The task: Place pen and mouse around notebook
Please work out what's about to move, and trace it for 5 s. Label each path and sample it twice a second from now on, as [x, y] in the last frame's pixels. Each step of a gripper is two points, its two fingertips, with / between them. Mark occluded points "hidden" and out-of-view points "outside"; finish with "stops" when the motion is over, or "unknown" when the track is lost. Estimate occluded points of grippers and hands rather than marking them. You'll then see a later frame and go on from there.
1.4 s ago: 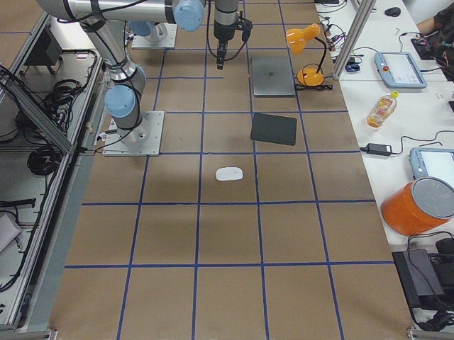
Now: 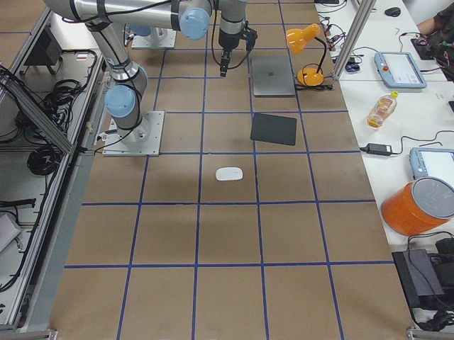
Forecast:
pink pen: hidden hidden [230, 12] [230, 12] [230, 12] [230, 12] [231, 11] [231, 12] [233, 18] [231, 33] [229, 49]
robot's left gripper: outside outside outside outside/[228, 2] [229, 4]/[227, 11] [229, 10]/[229, 14] [230, 10]/[230, 12] [231, 11]/[231, 13] [230, 17]/[232, 19] [228, 32]/[231, 34] [227, 50]/[231, 51]
robot's right gripper: [230, 68]/[225, 83] [242, 97]/[238, 113] [249, 125]/[247, 142] [246, 148]/[245, 166] [242, 159]/[243, 176] [237, 164]/[237, 181] [234, 164]/[235, 181] [233, 165]/[234, 182] stops

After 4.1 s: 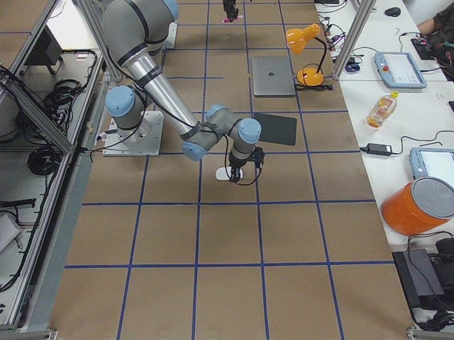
white computer mouse: [229, 174] [233, 172] [236, 170] [244, 165] [262, 149] [280, 133] [284, 126] [280, 127] stops
pink pen: [233, 19] [231, 35] [228, 51] [227, 63] hidden hidden hidden hidden hidden [231, 75] [231, 75]
robot's left gripper: [230, 19]/[232, 21] [228, 35]/[231, 36] [227, 52]/[230, 53] [226, 69]/[230, 70] [228, 76]/[232, 77] [229, 74]/[233, 75] [227, 69]/[239, 72] [228, 40]/[242, 48] [228, 4]/[234, 14] outside/[230, 4] outside/[239, 2]
robot's right gripper: [232, 166]/[232, 181] [231, 167]/[231, 180] [232, 168]/[232, 179] [246, 161]/[246, 172] [268, 139]/[268, 149] [287, 124]/[287, 133] [287, 123]/[286, 133] [281, 122]/[280, 132] [284, 116]/[283, 131] [277, 88]/[277, 103] [252, 61]/[250, 76]

